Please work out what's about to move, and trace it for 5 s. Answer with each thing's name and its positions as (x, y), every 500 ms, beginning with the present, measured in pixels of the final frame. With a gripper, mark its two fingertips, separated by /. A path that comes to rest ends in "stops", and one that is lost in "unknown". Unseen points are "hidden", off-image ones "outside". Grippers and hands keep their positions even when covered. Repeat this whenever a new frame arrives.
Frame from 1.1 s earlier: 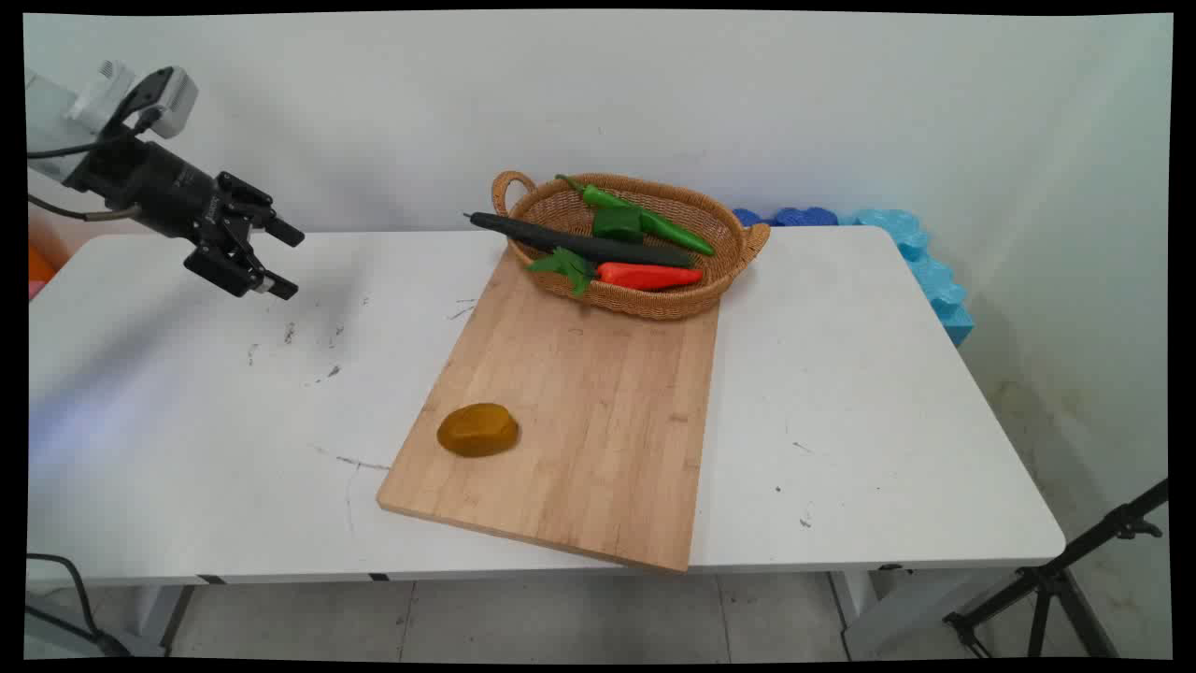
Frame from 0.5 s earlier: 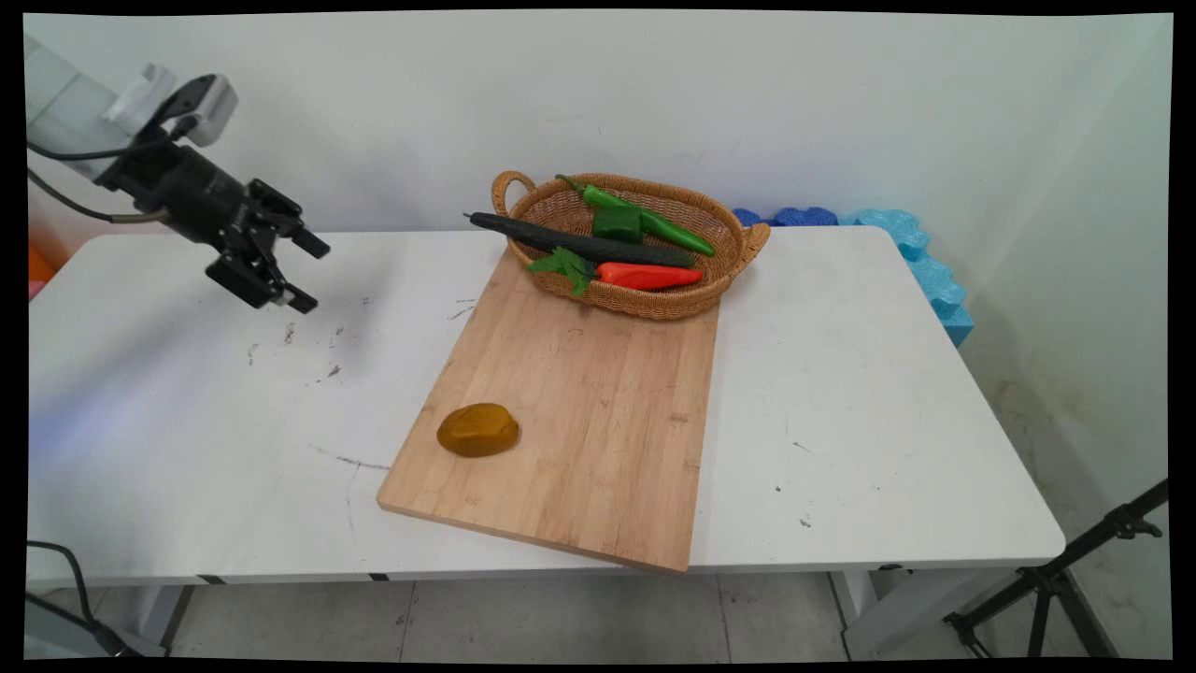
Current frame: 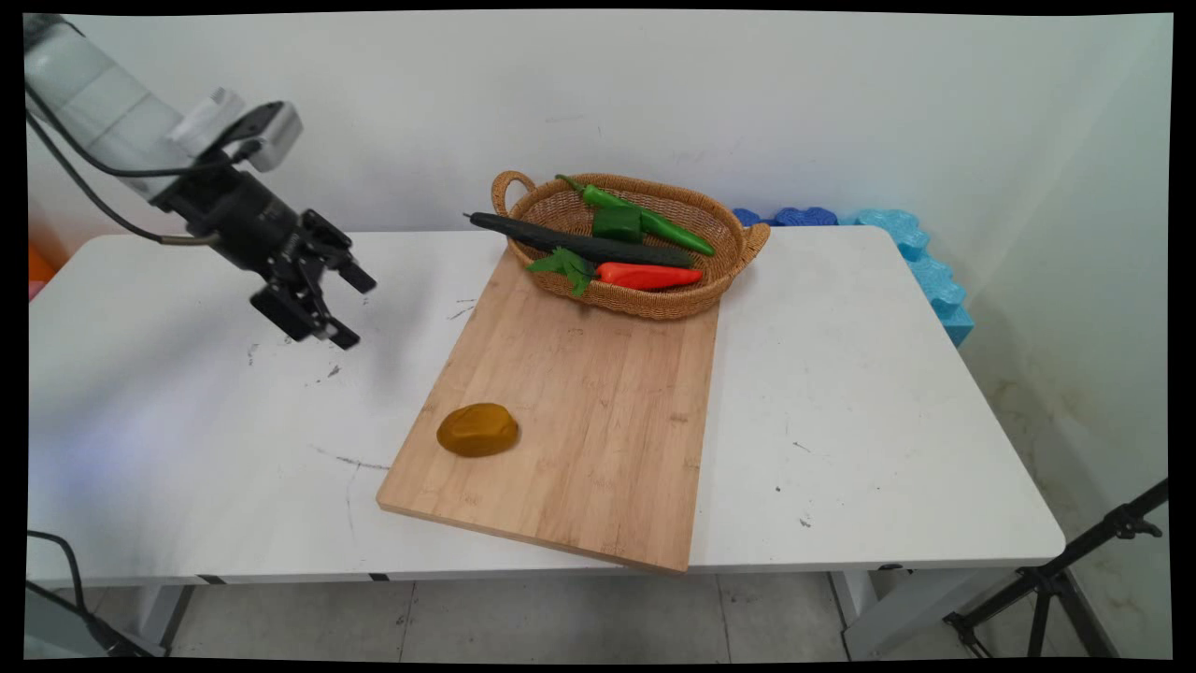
brown potato: (478, 430) (478, 430) (478, 430) (478, 430) (478, 430) (481, 424) (501, 383) (538, 316) (585, 247) (630, 211) (659, 229)
black two-finger gripper: (355, 342)/(372, 286) (401, 388)/(418, 329) (434, 419)/(448, 358) (459, 442)/(470, 379) (482, 446)/(484, 400) (491, 439)/(490, 401) (509, 398)/(508, 360) (545, 331)/(543, 293) (592, 259)/(588, 223) (637, 221)/(632, 189) (669, 223)/(662, 190)

